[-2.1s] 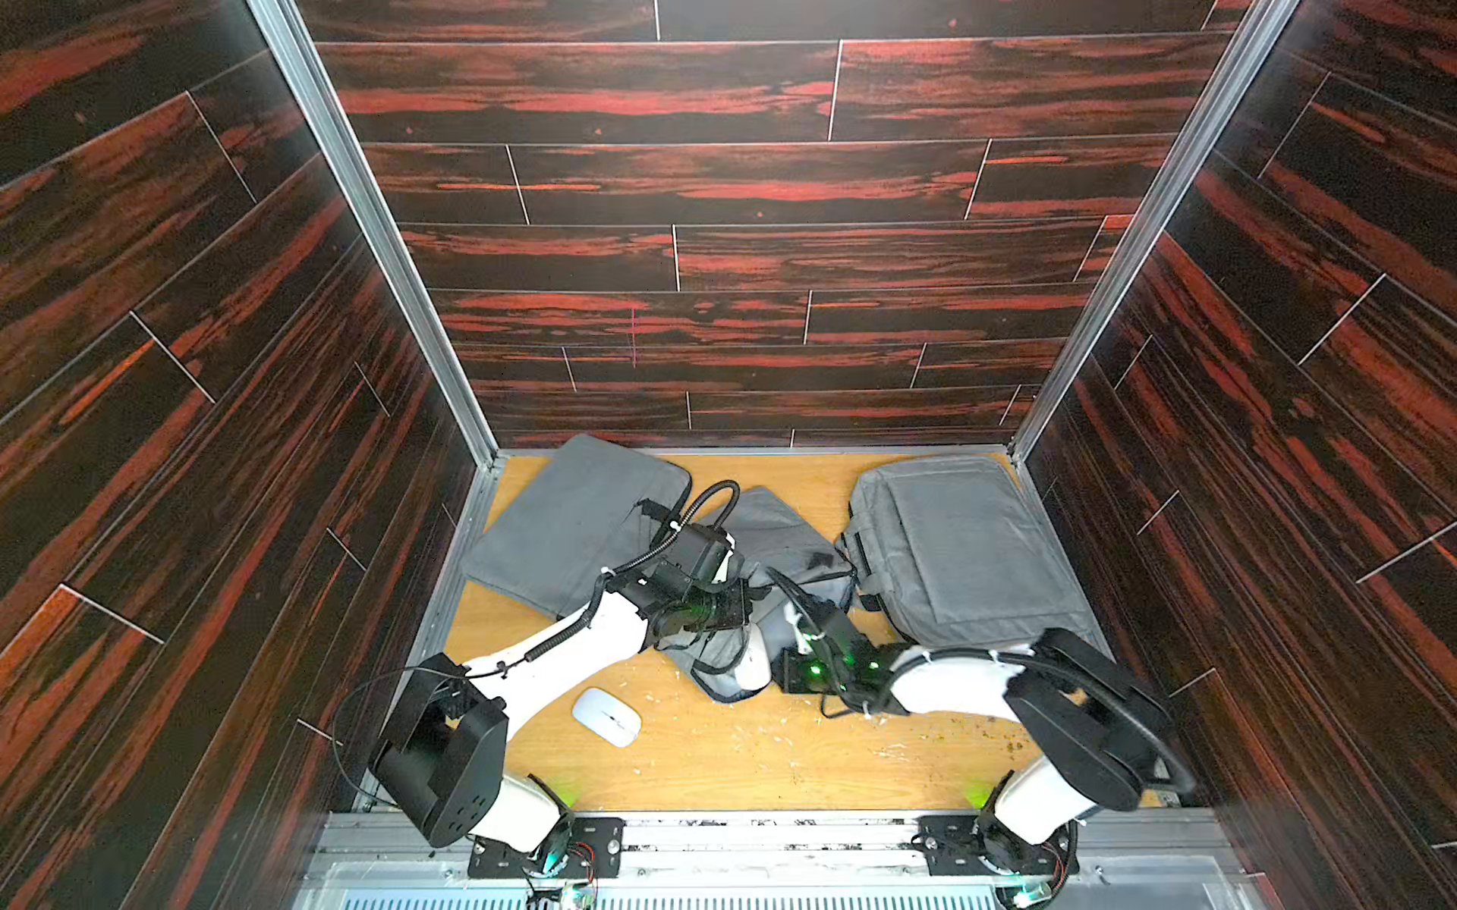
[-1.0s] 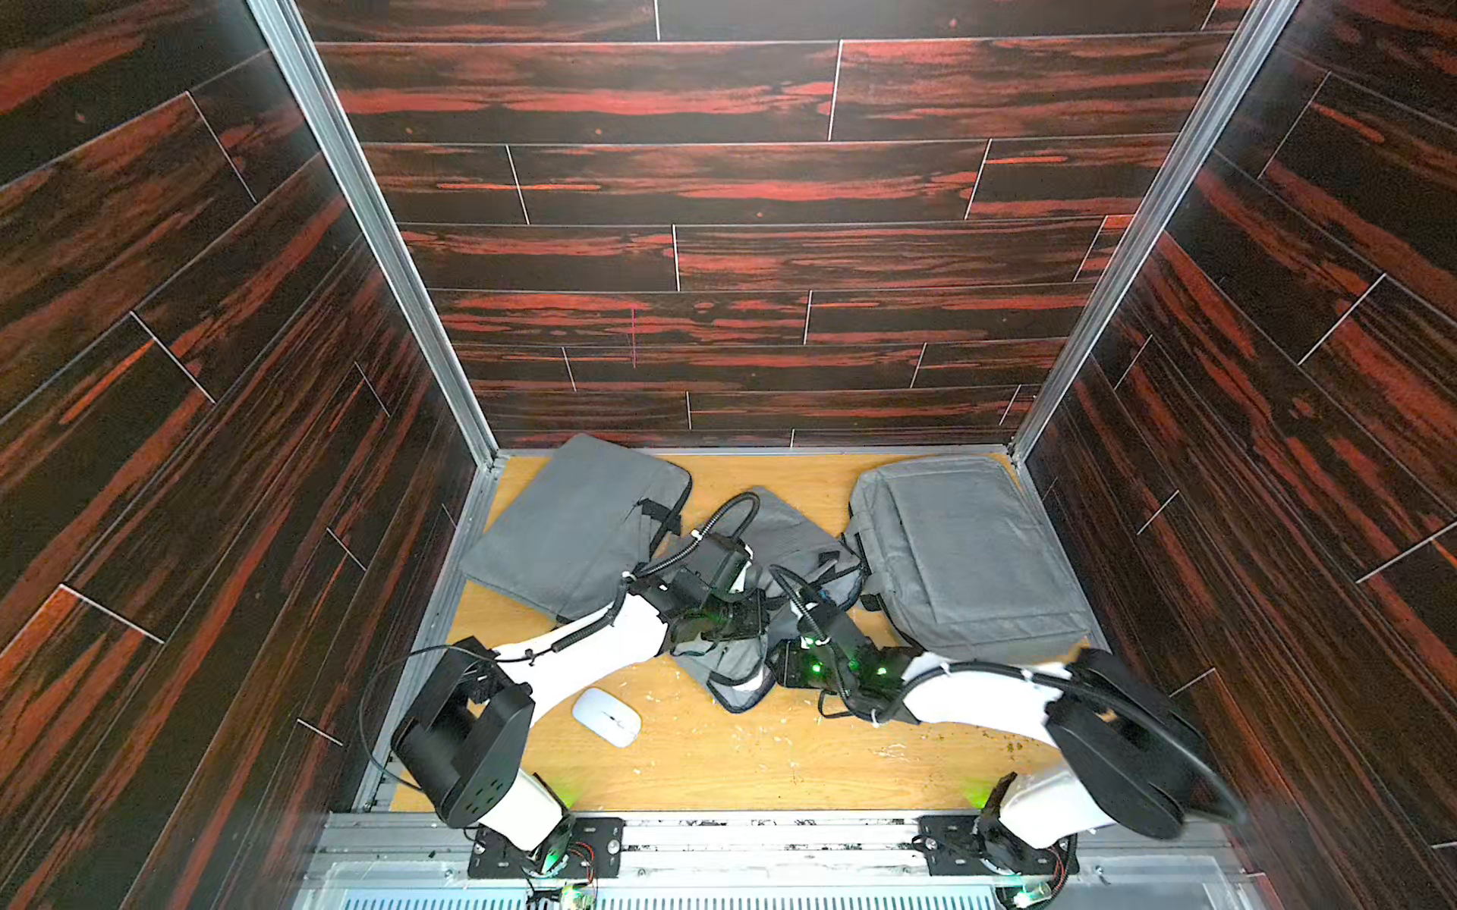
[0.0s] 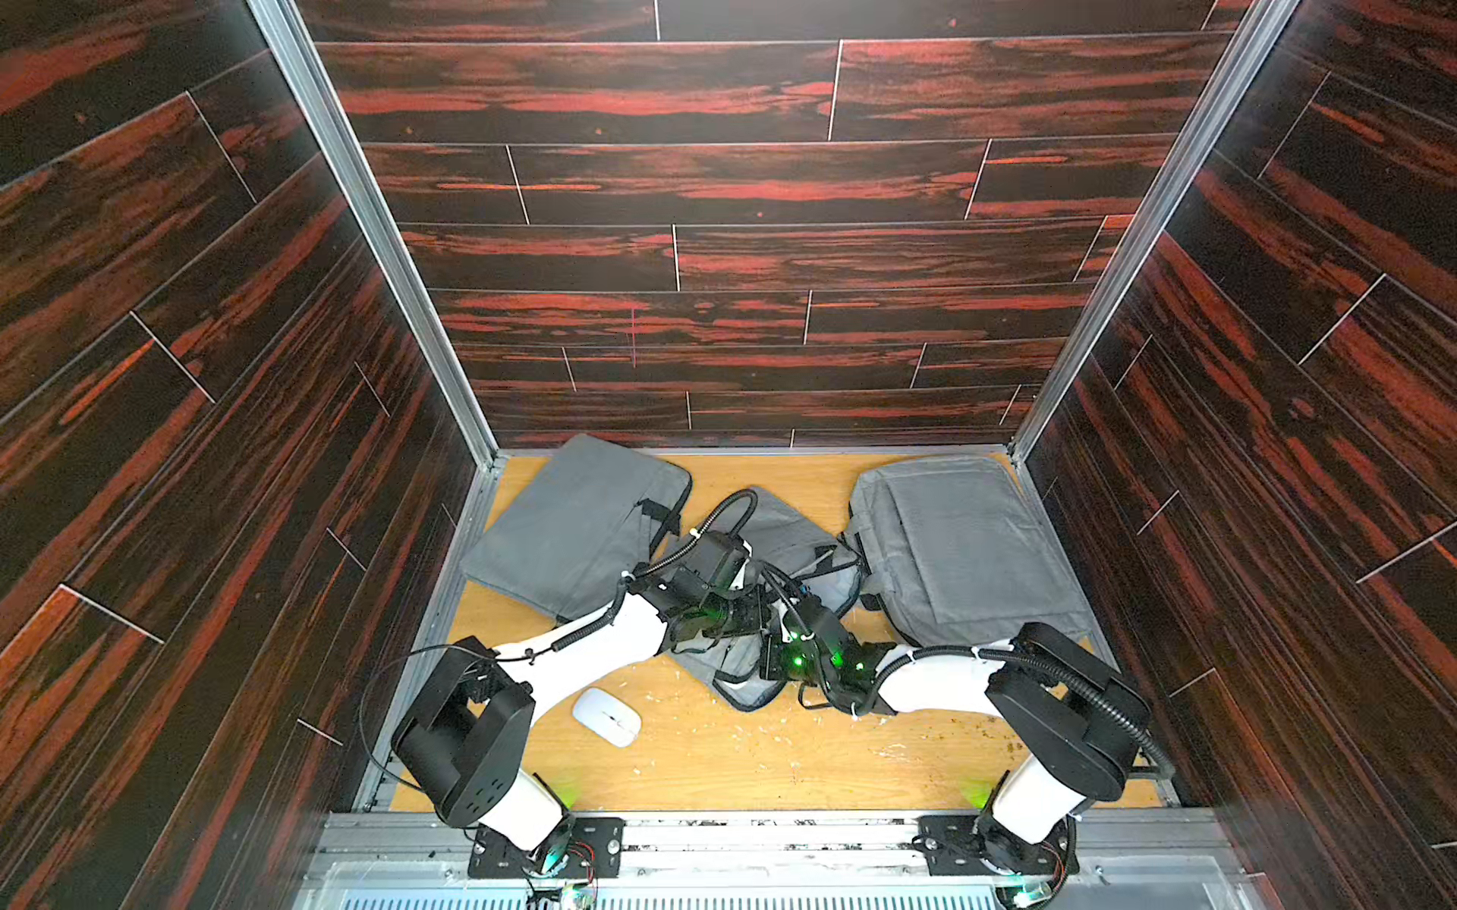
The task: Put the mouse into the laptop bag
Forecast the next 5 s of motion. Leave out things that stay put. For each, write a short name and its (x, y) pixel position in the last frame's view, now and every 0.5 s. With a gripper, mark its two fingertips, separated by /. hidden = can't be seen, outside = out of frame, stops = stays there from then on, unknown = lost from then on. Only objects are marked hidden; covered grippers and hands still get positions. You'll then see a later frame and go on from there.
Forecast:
robot's left gripper: (769, 617)/(771, 616) (766, 630)/(790, 627) (738, 616)/(785, 611) (724, 609)/(773, 605) (688, 640)/(740, 635) (664, 665)/(718, 653) (666, 661)/(718, 647) (689, 647)/(694, 646) (649, 669)/(695, 655) (674, 655)/(680, 653) (656, 639)/(658, 639)
robot's right gripper: (746, 653)/(752, 653) (789, 653)/(799, 653) (840, 612)/(850, 613) (831, 569)/(876, 567) (832, 575)/(850, 576) (836, 586)/(861, 593) (832, 595)/(832, 595) (831, 604)/(832, 604) (827, 613)/(827, 613) (827, 614)/(827, 614) (813, 625)/(813, 625)

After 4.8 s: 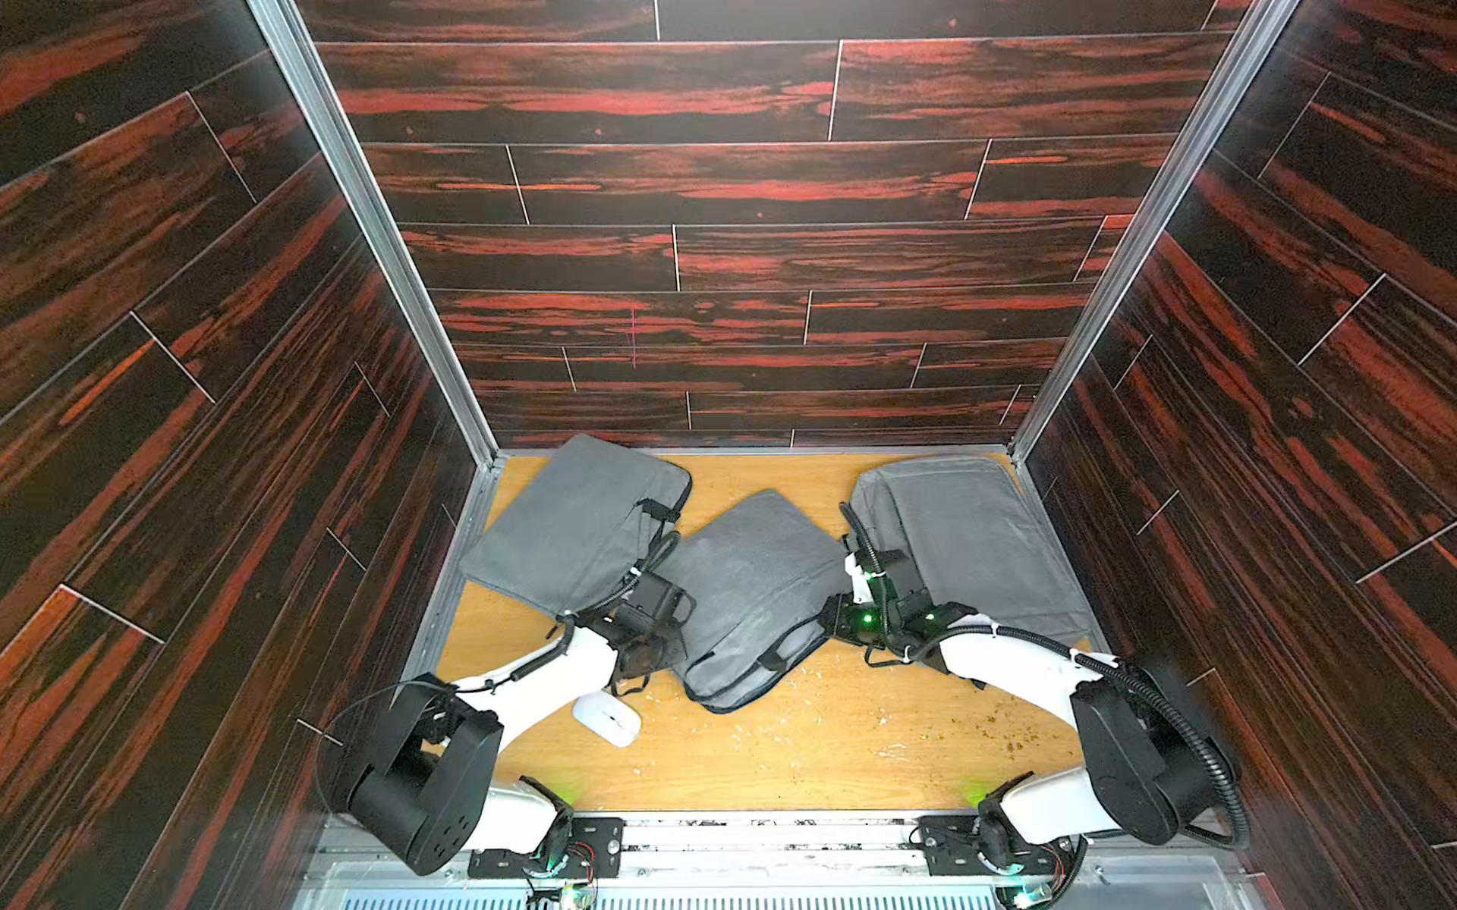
grey laptop bag: (749, 598) (738, 603) (747, 612) (759, 608) (771, 604) (782, 600) stops
large grey laptop bag: (965, 553) (965, 553) (965, 553) (980, 556) (995, 559) (1006, 562) stops
robot's left gripper: (664, 649)/(666, 648) (647, 627)/(649, 626) (652, 622)/(654, 622) (674, 585)/(675, 585) (679, 565)/(696, 560) (661, 555)/(695, 542) (659, 665)/(702, 653) (667, 653)/(708, 640) (661, 620)/(698, 605) (649, 621)/(689, 605) (670, 661)/(710, 655)
robot's right gripper: (819, 621)/(819, 621) (799, 649)/(799, 649) (797, 672)/(797, 672) (782, 690)/(784, 691) (761, 703)/(781, 703) (827, 656)/(856, 660) (866, 664)/(896, 675) (856, 658)/(862, 660) (836, 675)/(837, 675) (826, 695)/(845, 703) (811, 696)/(830, 702)

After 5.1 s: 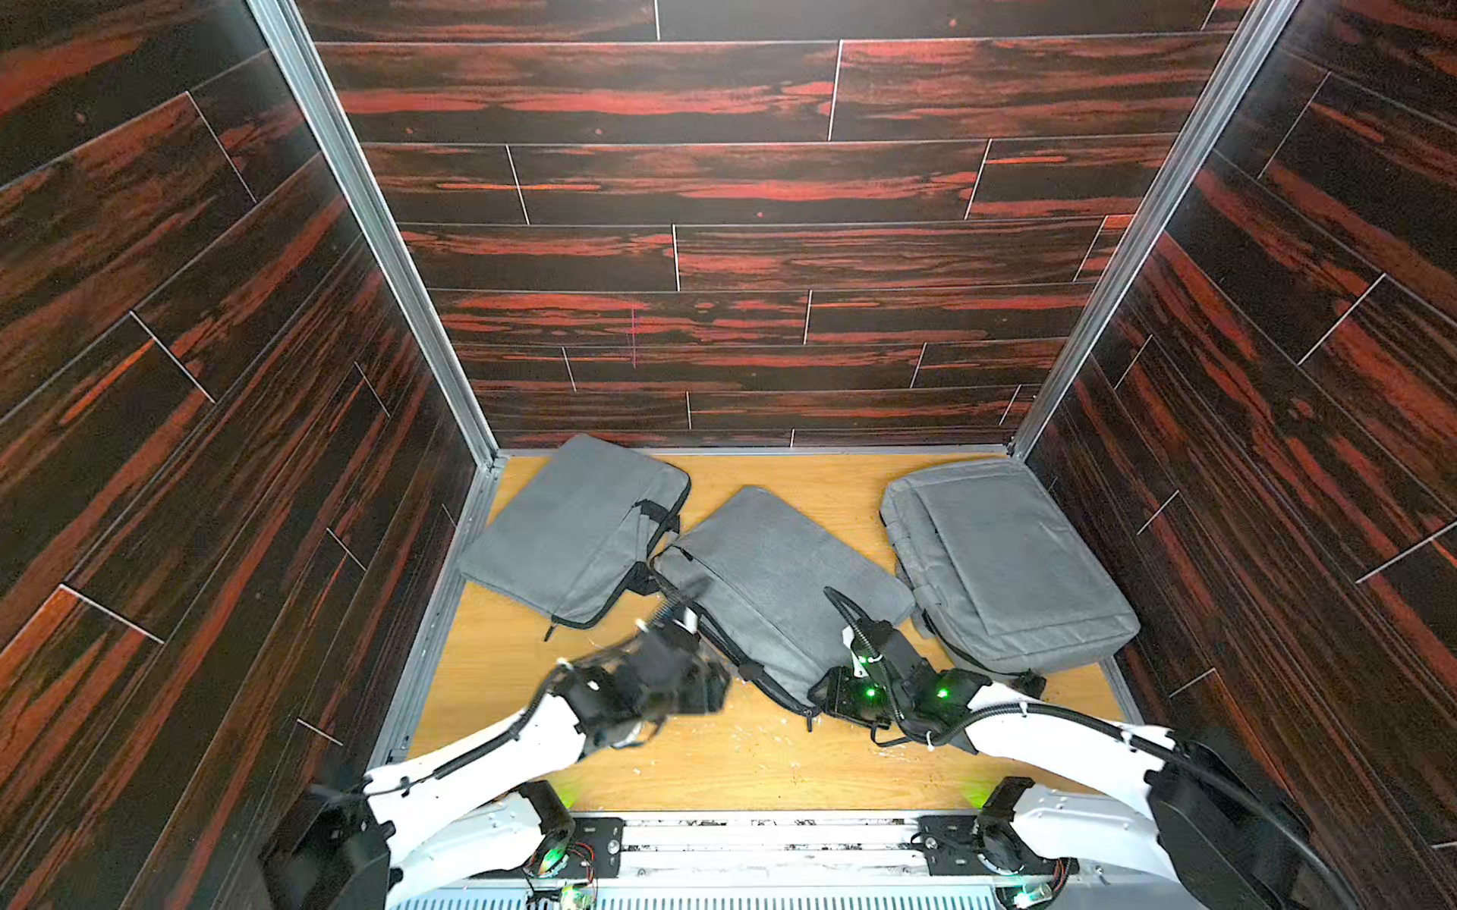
robot's left gripper: (689, 680)/(728, 679) (770, 708)/(811, 721) (780, 710)/(813, 724) (784, 712)/(815, 726) (786, 711)/(806, 721) (788, 707)/(793, 709) (776, 715)/(781, 716) (734, 685)/(738, 685) (663, 662)/(666, 661) (664, 666)/(666, 666) (688, 687)/(690, 686)
robot's right gripper: (809, 698)/(827, 704) (809, 703)/(823, 709) (811, 704)/(812, 704) (810, 704)/(811, 704) (803, 702)/(804, 702) (805, 694)/(806, 694) (814, 699)/(814, 699) (834, 690)/(835, 690) (877, 661)/(877, 661) (887, 603)/(888, 603) (845, 609)/(869, 618)

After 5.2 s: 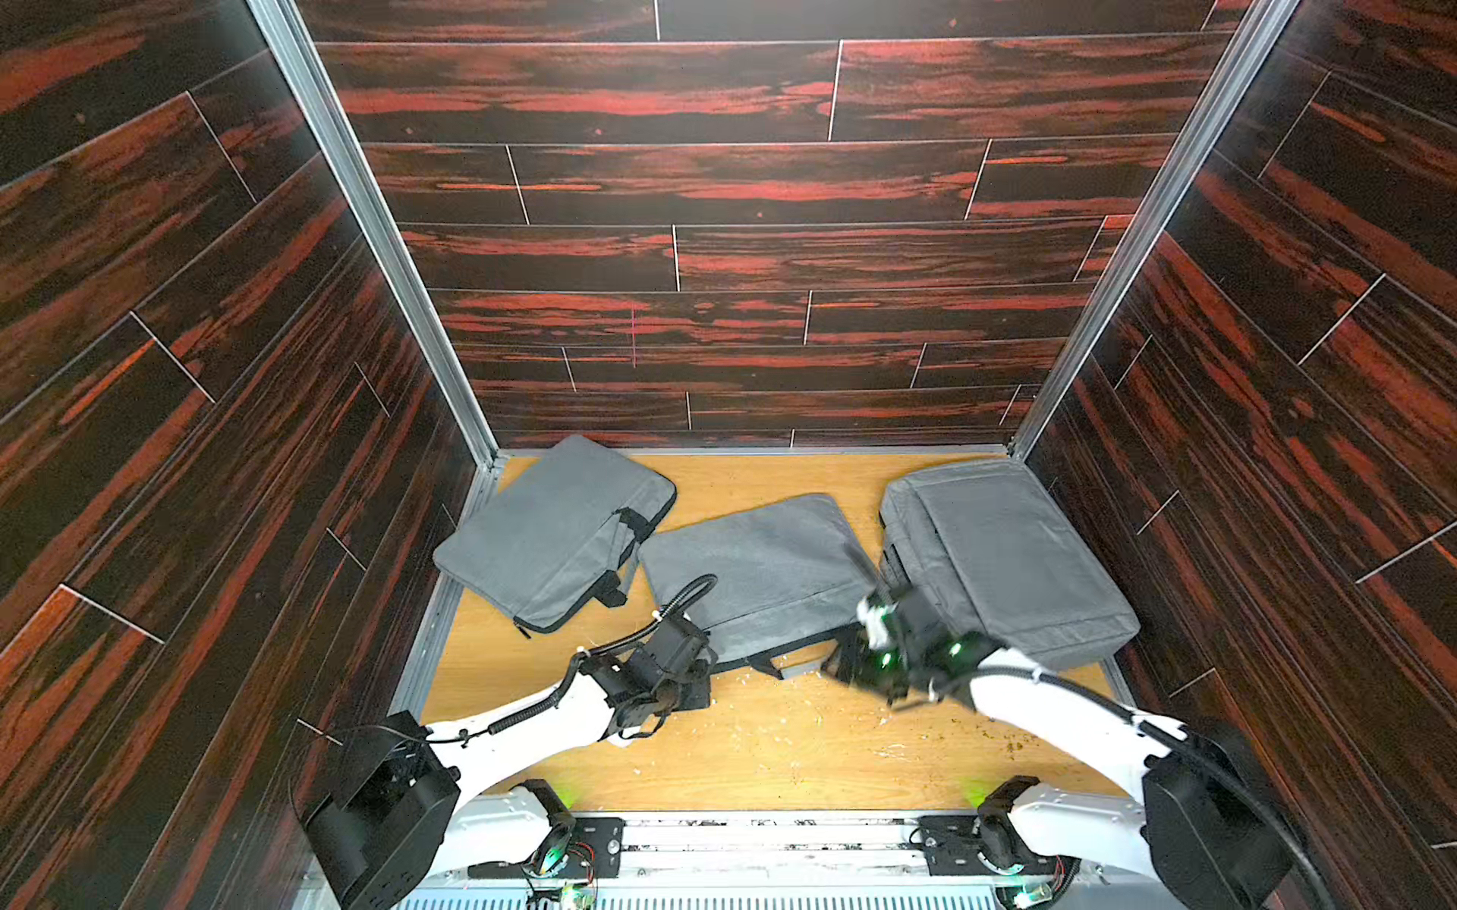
grey laptop bag: (760, 578) (769, 579) (776, 580) (785, 580) (780, 578) (781, 579) (786, 581) (795, 584) (805, 582) (827, 573) (866, 560)
robot's left gripper: (699, 685)/(702, 685) (735, 704)/(737, 704) (754, 704)/(756, 704) (759, 699)/(761, 699) (756, 691)/(758, 692) (763, 711)/(765, 711) (776, 720)/(779, 721) (774, 695)/(777, 695) (671, 659)/(717, 657) (675, 640)/(721, 633) (749, 630)/(788, 623)
robot's right gripper: (821, 671)/(847, 681) (779, 667)/(801, 680) (784, 671)/(784, 671) (822, 649)/(822, 650) (832, 636)/(844, 647) (787, 701)/(809, 713) (783, 696)/(783, 696) (817, 687)/(817, 688) (829, 679)/(831, 680) (827, 650)/(829, 650) (892, 604)/(893, 604)

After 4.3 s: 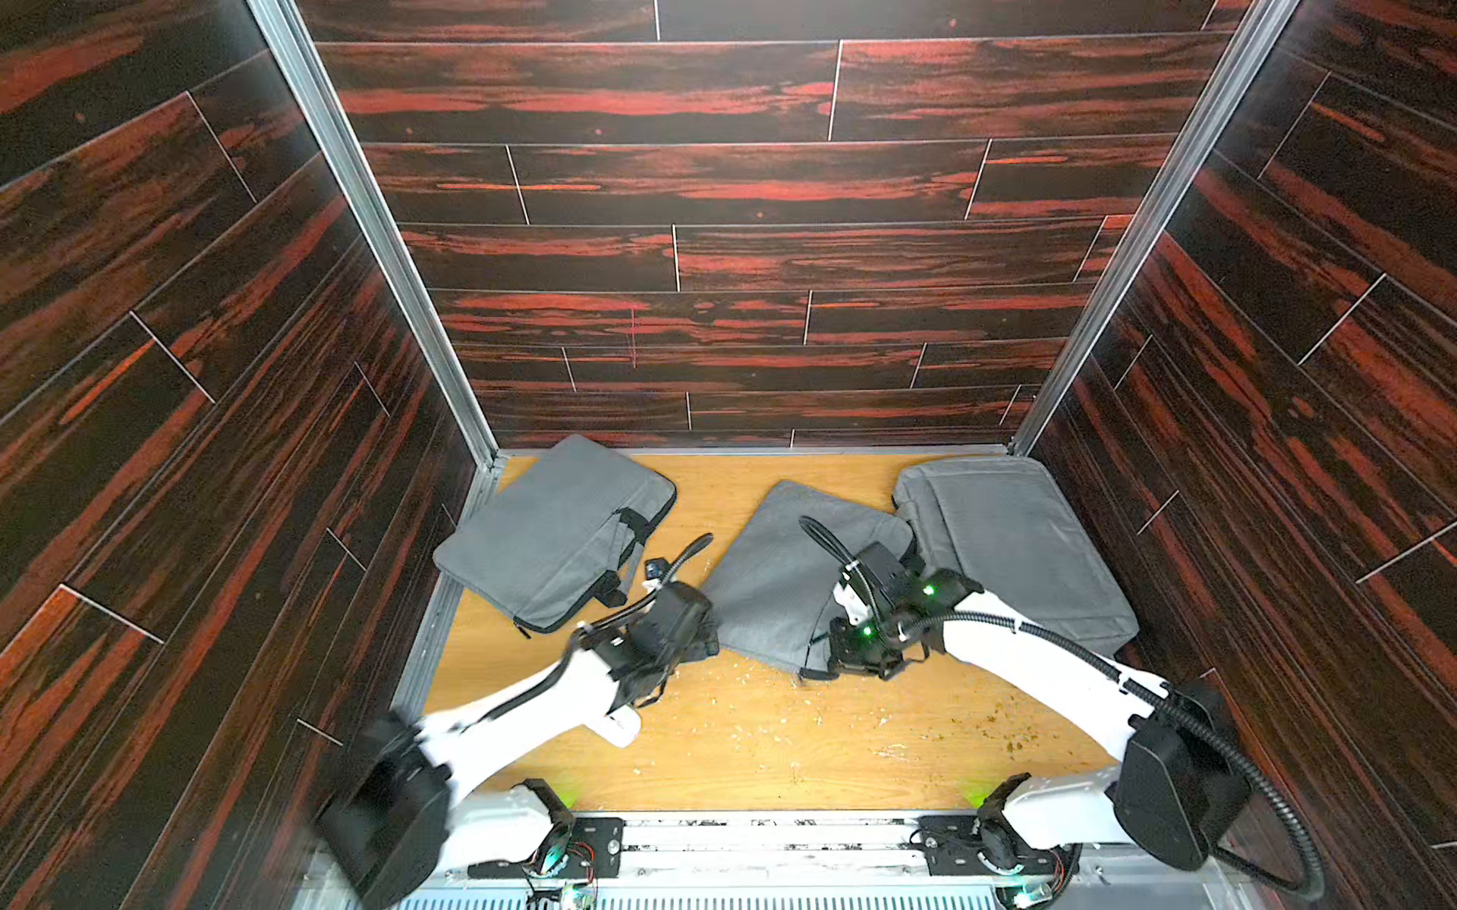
grey laptop bag: (811, 578) (850, 565) (890, 553) (887, 554) (872, 546) (834, 544) (813, 551) (813, 555) (813, 555) (830, 549) (848, 543)
large grey laptop bag: (1013, 557) (1015, 559) (1018, 560) (1015, 557) (1009, 551) (984, 543) stops
robot's left gripper: (661, 630)/(710, 623) (718, 635)/(757, 626) (790, 637)/(829, 633) (797, 639)/(835, 636) (786, 633)/(823, 629) (764, 623)/(801, 617) (738, 628)/(783, 625) (700, 596)/(752, 592) (693, 615)/(739, 603) (723, 602)/(754, 592) (750, 583)/(775, 573)
robot's right gripper: (831, 667)/(832, 667) (851, 609)/(852, 609) (940, 608)/(963, 615) (1001, 588)/(1026, 600) (963, 606)/(985, 616) (927, 580)/(943, 589) (911, 604)/(936, 615) (882, 570)/(913, 579) (875, 522)/(901, 531) (860, 526)/(860, 527) (865, 480)/(866, 480)

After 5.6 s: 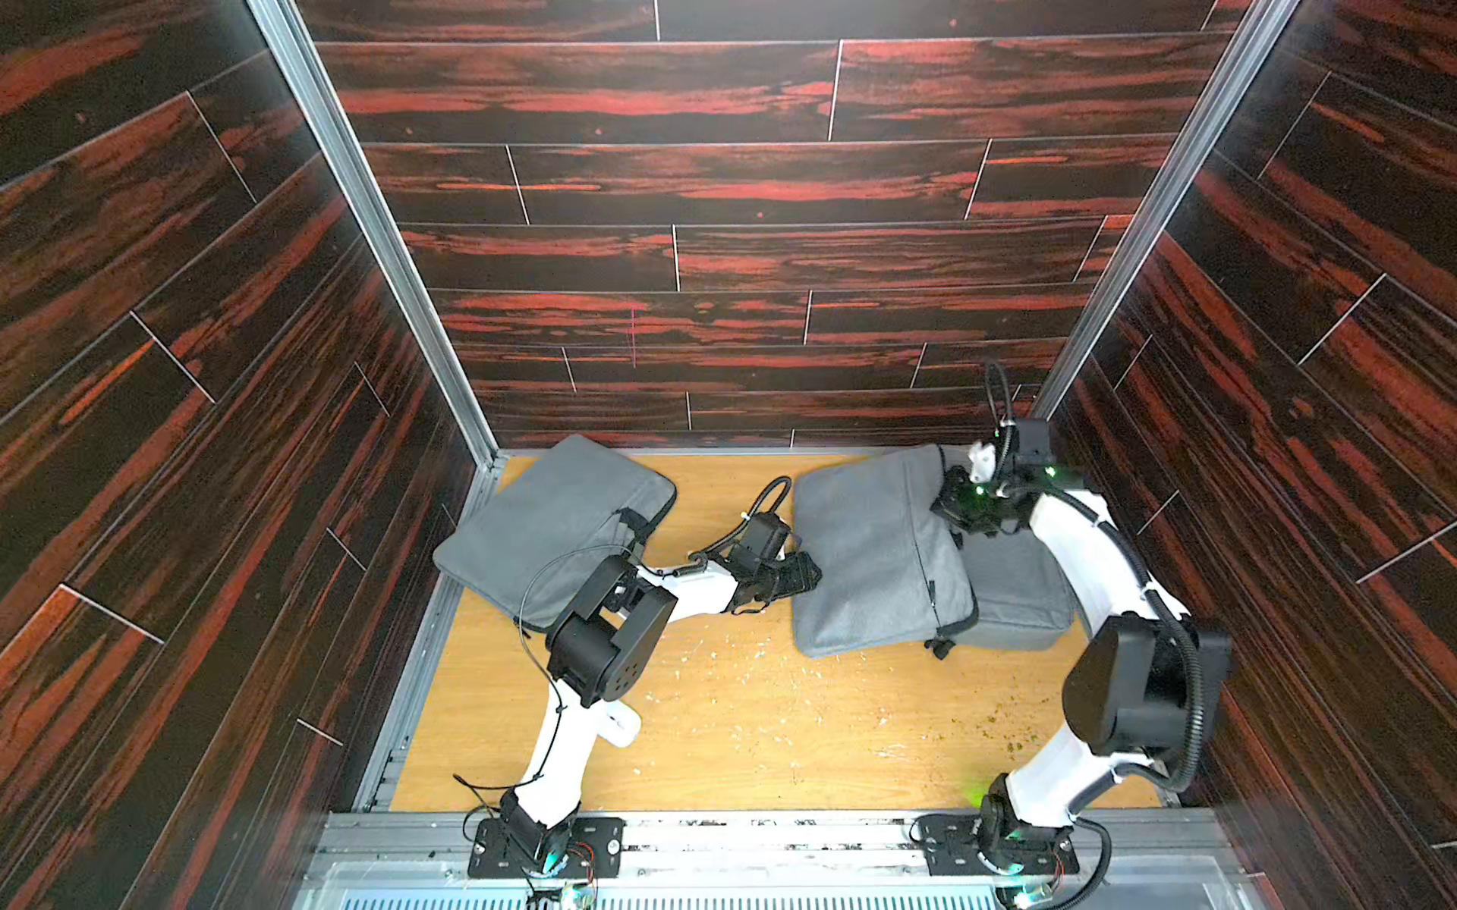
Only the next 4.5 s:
grey laptop bag with black handle: (558, 532) (558, 532) (558, 532) (558, 532) (558, 532) (558, 532) (558, 532) (576, 527) (640, 533) (677, 546)
robot's left gripper: (795, 584)/(822, 576) (784, 595)/(819, 587) (680, 547)/(733, 537) (531, 624)/(589, 591) (501, 667)/(541, 617) (507, 665)/(540, 615) (529, 637)/(549, 607) (560, 612)/(563, 609) (640, 615)/(644, 612) (624, 633)/(629, 631)
robot's right gripper: (932, 507)/(933, 508) (952, 524)/(975, 538) (851, 498)/(879, 503) (667, 527)/(688, 522) (619, 537)/(639, 530) (619, 550)/(637, 548) (637, 560)/(652, 561) (670, 578)/(685, 579) (711, 554)/(728, 554) (725, 559)/(743, 556)

